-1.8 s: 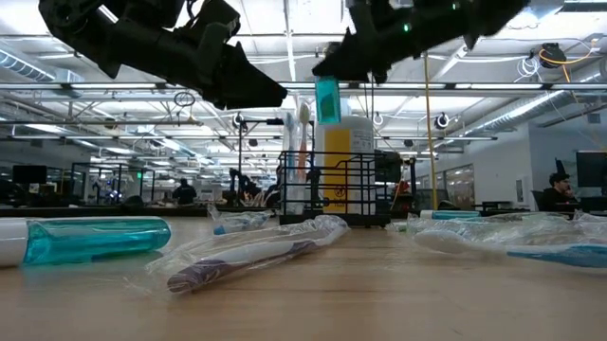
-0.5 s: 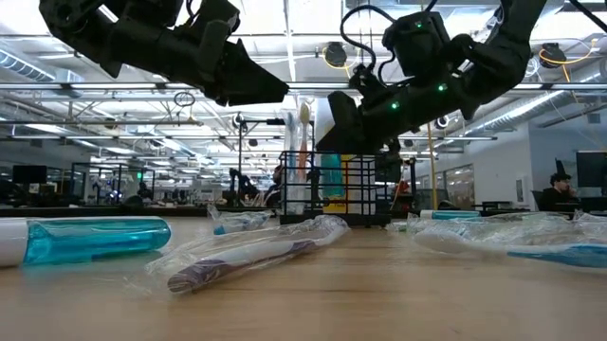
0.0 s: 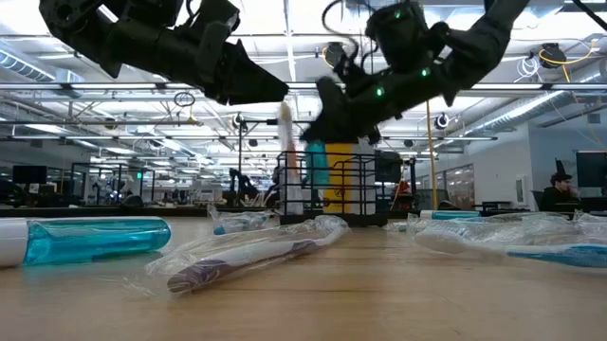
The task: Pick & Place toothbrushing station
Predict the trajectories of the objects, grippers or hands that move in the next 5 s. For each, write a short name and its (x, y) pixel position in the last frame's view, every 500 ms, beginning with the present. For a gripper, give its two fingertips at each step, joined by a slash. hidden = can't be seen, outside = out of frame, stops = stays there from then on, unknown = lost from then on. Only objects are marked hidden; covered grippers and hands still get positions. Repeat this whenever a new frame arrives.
small teal mouthwash bottle: (316, 156) (312, 174) (315, 178) (323, 185) stops
wrapped green toothbrush: (467, 225) (467, 225) (467, 225) (467, 225) (467, 225) (467, 225) (467, 225) (468, 225) (470, 225) (465, 215) (427, 168)
robot's left gripper: (284, 96)/(287, 89) (279, 84)/(282, 76) (278, 89)/(280, 82) (278, 90)/(280, 83) (278, 90)/(280, 82) (278, 90)/(280, 83) (277, 91)/(280, 83) (277, 91)/(280, 82) (277, 91)/(280, 82) (277, 91)/(280, 81) (279, 87)/(281, 73)
robot's right gripper: (308, 141)/(314, 144) (303, 152)/(309, 155) (304, 155)/(312, 158) (303, 156)/(313, 159) (302, 146)/(312, 149) (317, 117)/(326, 121) (380, 118)/(384, 121) (468, 170)/(466, 170) (524, 211)/(520, 206) (536, 222)/(533, 219) (498, 200)/(496, 199)

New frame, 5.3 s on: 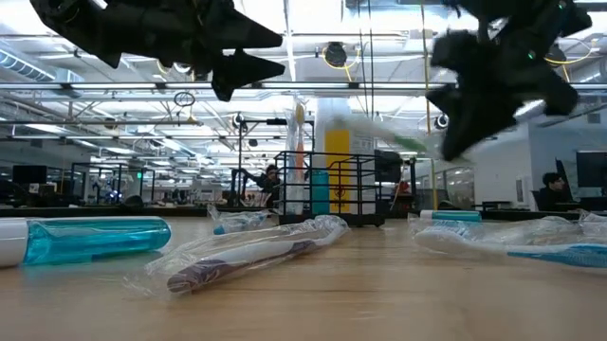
wrapped green toothbrush: (404, 140) (327, 107) (290, 117) (295, 120) (307, 123) (315, 119) (325, 90) (333, 65) (330, 72) (333, 67) (334, 80)
robot's left gripper: (284, 68)/(279, 40) (284, 84)/(284, 49) (298, 126)/(303, 92) (296, 142)/(300, 121) (298, 134)/(299, 130) (305, 131)/(305, 130) (318, 92)/(319, 90) (326, 77)/(326, 76) (323, 88)/(324, 86) (324, 84)/(325, 82) (322, 92)/(325, 82)
robot's right gripper: (441, 150)/(440, 150) (372, 128)/(370, 126) (344, 115)/(342, 113) (344, 114)/(342, 111) (347, 117)/(340, 107) (360, 84)/(356, 70) (372, 66)/(375, 68) (343, 46)/(341, 64) (331, 34)/(330, 47) (332, 39)/(332, 41) (330, 52)/(330, 52)

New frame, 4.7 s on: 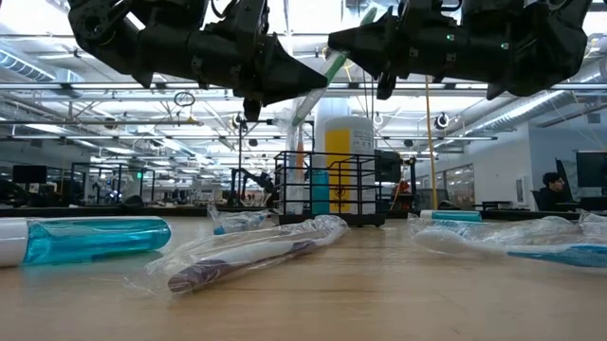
wrapped green toothbrush: (333, 67) (335, 89) (381, 73) (374, 103) (367, 133) (361, 159) stops
robot's left gripper: (324, 84)/(325, 82) (320, 99)/(325, 84) (319, 102)/(325, 84) (317, 109)/(325, 93) (313, 122)/(320, 108) (312, 124)/(320, 110) (294, 160)/(302, 148) (246, 200)/(262, 195) (238, 208)/(255, 202) stops
robot's right gripper: (332, 41)/(332, 42) (333, 62)/(333, 63) (373, 46)/(373, 47) (356, 90)/(356, 90) (351, 125)/(352, 125) (350, 121)/(354, 125) (366, 129)/(370, 134) (391, 103)/(396, 110) (404, 102)/(408, 113) (499, 137)/(503, 149) (590, 177)/outside

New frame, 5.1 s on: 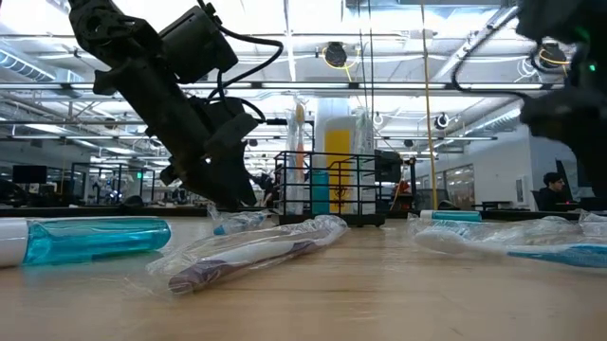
wrapped grey and white toothbrush: (590, 225) (582, 225) (581, 225) (579, 225) (560, 220) (509, 176) (428, 82) (392, 80) (372, 117) (371, 135) (370, 153)
robot's left gripper: (238, 207)/(254, 203) (239, 207)/(254, 203) (244, 203)/(259, 198) (247, 201)/(262, 195) (247, 201)/(263, 195) (250, 143)/(258, 128) (251, 91)/(257, 72) (252, 90)/(258, 73) (253, 88)/(260, 71) (253, 87)/(261, 69) (246, 103)/(255, 85)
robot's right gripper: outside outside (579, 204)/outside (588, 233)/outside (582, 224)/(583, 224) (489, 155)/(489, 155) (428, 24)/(428, 24) (395, 43)/(395, 43) (377, 85)/(377, 85) (371, 110)/(371, 110) (373, 126)/(374, 128)

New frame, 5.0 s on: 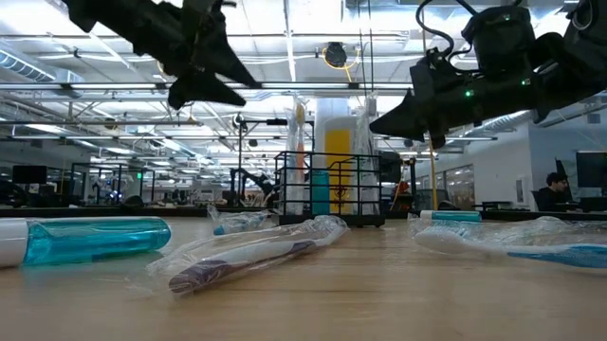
wrapped blue toothbrush: (242, 224) (242, 224) (242, 224) (228, 224) (214, 222) (230, 159) (260, 84) (284, 71) (298, 95) (296, 93) (296, 101)
robot's left gripper: (246, 103)/(255, 85) (241, 162)/(256, 147) (231, 218)/(251, 210) (231, 225)/(250, 218) (232, 223)/(233, 223) (245, 135)/(246, 134) (268, 70)/(268, 69) (289, 57)/(290, 57) (302, 83)/(302, 83) stops
robot's right gripper: (373, 126)/(374, 128) (372, 111)/(378, 118) (378, 73)/(381, 82) (378, 71)/(382, 79) (379, 82)/(382, 91) stops

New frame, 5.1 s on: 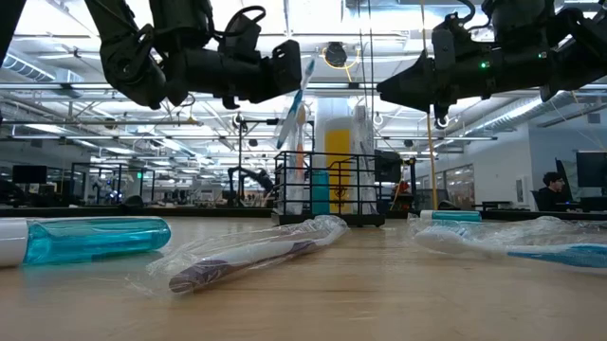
wrapped blue toothbrush: (296, 103) (299, 114) (299, 122) (295, 129) (286, 138) (284, 151) (289, 154) stops
robot's left gripper: (300, 85)/(300, 85) (304, 93)/(304, 93) (306, 106)/(306, 106) (292, 110)/(292, 110) (284, 126)/(285, 127) (279, 139)/(281, 140) (284, 143)/(291, 147) (268, 122)/(279, 125) (233, 131)/(238, 121) (25, 203)/(32, 199) outside

